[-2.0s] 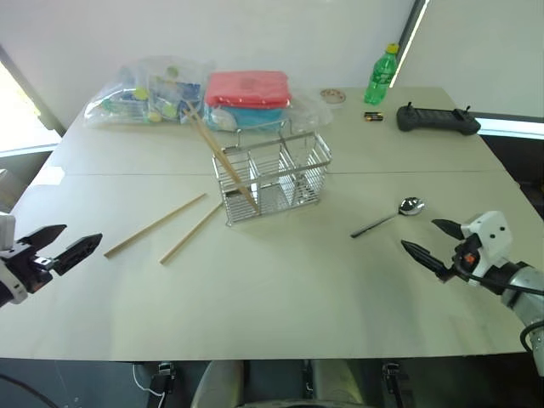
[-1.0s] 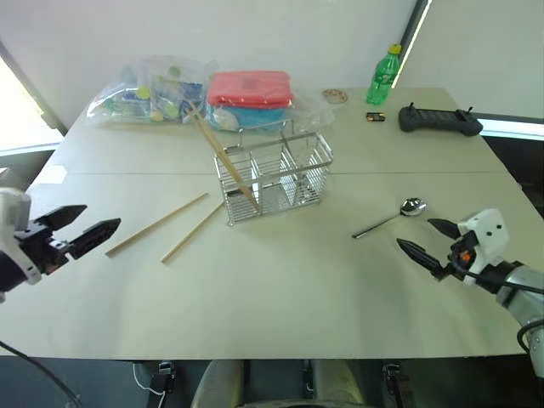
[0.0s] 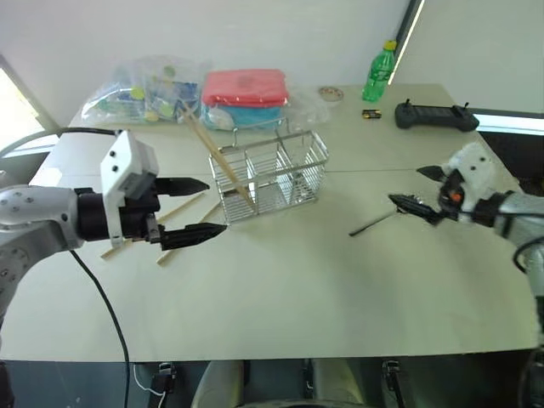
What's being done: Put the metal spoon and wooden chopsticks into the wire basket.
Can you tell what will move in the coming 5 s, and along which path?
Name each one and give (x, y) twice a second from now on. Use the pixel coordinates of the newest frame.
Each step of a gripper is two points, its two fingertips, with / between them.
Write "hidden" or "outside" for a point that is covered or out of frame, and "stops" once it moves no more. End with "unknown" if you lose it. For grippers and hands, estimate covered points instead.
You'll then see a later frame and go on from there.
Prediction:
left gripper: (210, 187)/(227, 226) (218, 179)/(235, 218) (223, 183)/(240, 223) (224, 180)/(238, 227) (224, 180)/(239, 224) (226, 177)/(243, 222) (225, 177)/(245, 222) (220, 181)/(243, 229) (219, 177)/(242, 224) (218, 175)/(242, 221) (217, 166)/(241, 213)
right gripper: (416, 170)/(388, 196) (403, 148)/(371, 180) (383, 181)/(388, 223) (364, 204)/(380, 240) (378, 201)/(402, 233) (381, 190)/(403, 221) (380, 187)/(393, 221) (381, 197)/(388, 213) (381, 204)/(384, 211) (377, 208)/(381, 214) (374, 209)/(377, 213)

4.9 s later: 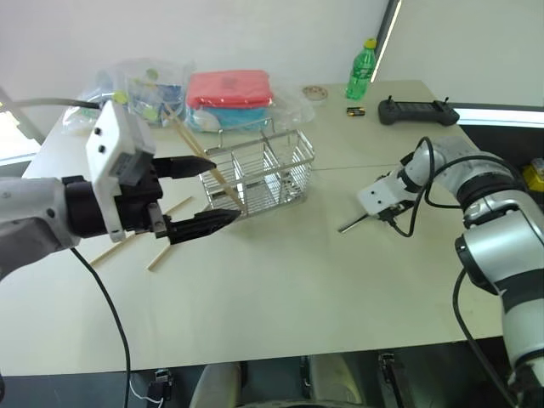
metal spoon: (389, 217) (369, 208) (351, 162) (305, 63) (283, 82) (281, 158) (286, 160) (291, 162) stops
left gripper: (217, 165)/(241, 212) (216, 168)/(240, 216) (202, 154)/(227, 199) (195, 151)/(219, 195) (183, 144)/(208, 187) (181, 133)/(207, 180) (159, 157)/(182, 195) (138, 181)/(157, 210) (168, 190)/(184, 214) (186, 186)/(201, 210) (193, 199)/(199, 206)
right gripper: (374, 210)/(377, 215) (373, 203)/(376, 207) (351, 161)/(353, 166) (300, 57)/(299, 63) (279, 91)/(276, 97) (286, 114)/(269, 144) (318, 150)/(304, 187) (349, 187)/(340, 229) (364, 190)/(349, 231) (371, 185)/(353, 224) (369, 185)/(348, 221)

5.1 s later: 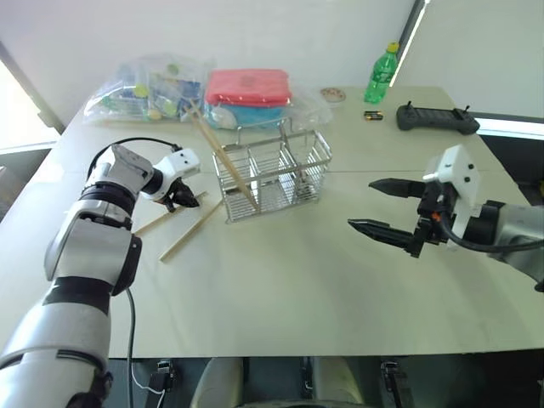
wooden chopstick: (156, 223) (150, 216) (133, 58) (212, 44) (236, 106) (243, 158) (248, 159) (248, 159) (249, 158) (255, 154) (255, 154)
wooden chopstick: (195, 229) (195, 229) (195, 229) (195, 229) (195, 229) (195, 229) (195, 229) (195, 229) (193, 223) (191, 218) (189, 217)
left gripper: (195, 201)/(199, 206) (186, 192)/(190, 195) (116, 0)/(121, 0) outside (223, 19)/(239, 25) (185, 74)/(211, 93) (160, 151)/(174, 179) (194, 185)/(209, 209) (203, 186)/(217, 211) (204, 184)/(216, 208) (198, 200)/(205, 207)
right gripper: (368, 184)/(347, 221) (370, 188)/(349, 224) (377, 193)/(357, 229) (381, 188)/(360, 223) (384, 184)/(361, 218) (380, 185)/(357, 218) (377, 189)/(354, 221) (378, 190)/(354, 221) (380, 191)/(355, 221) (378, 190)/(353, 218) (379, 185)/(353, 214)

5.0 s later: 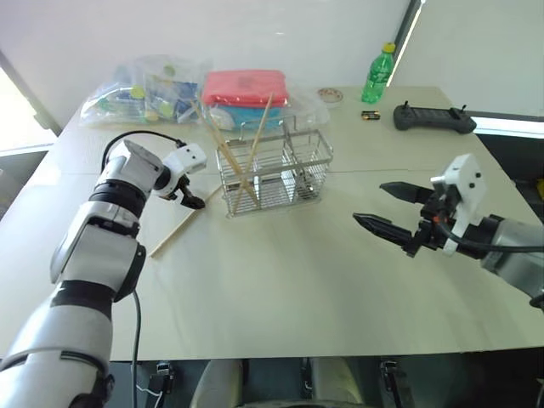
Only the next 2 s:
wooden chopstick: (189, 217) (178, 209) (165, 146) (182, 16) (238, 58)
left gripper: (198, 200)/(205, 207) (196, 196)/(200, 200) (176, 161)/(179, 165) outside (237, 31)/(241, 33)
right gripper: (379, 185)/(353, 214) (377, 192)/(354, 222) (374, 201)/(353, 234) (376, 196)/(356, 228) (379, 196)/(358, 228)

